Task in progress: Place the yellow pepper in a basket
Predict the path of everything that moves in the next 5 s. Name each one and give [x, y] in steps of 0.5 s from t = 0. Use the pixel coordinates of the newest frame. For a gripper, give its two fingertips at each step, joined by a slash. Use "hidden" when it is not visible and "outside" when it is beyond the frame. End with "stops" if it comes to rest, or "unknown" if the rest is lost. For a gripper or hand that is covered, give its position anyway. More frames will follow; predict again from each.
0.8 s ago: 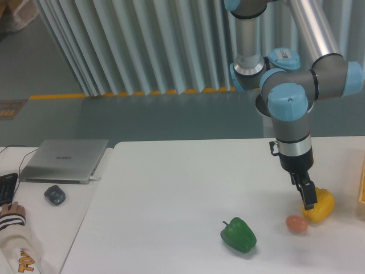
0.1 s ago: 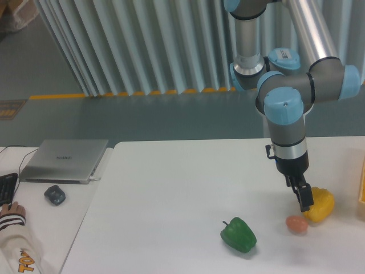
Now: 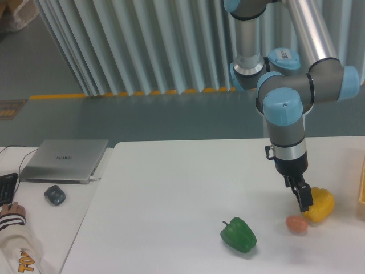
yellow bell pepper: [318, 205] [318, 205] [318, 205] [318, 205] [318, 205] [318, 205] [318, 205] [318, 205] [319, 201] [319, 197] [319, 195]
gripper: [304, 210]/[290, 187] [299, 213]/[284, 192] [302, 211]/[282, 192] [301, 201]/[275, 186] [316, 200]/[291, 185] [324, 205]/[299, 189] [323, 208]/[299, 191] [324, 211]/[299, 194] [326, 212]/[304, 197] [319, 208]/[311, 202] [322, 196]/[315, 189]

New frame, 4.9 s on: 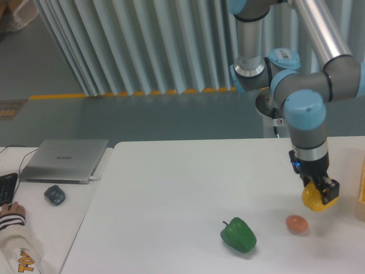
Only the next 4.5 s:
gripper: [320, 198]/[313, 191] [334, 193]/[328, 186] [358, 191]/[352, 183] outside outside outside outside outside outside outside

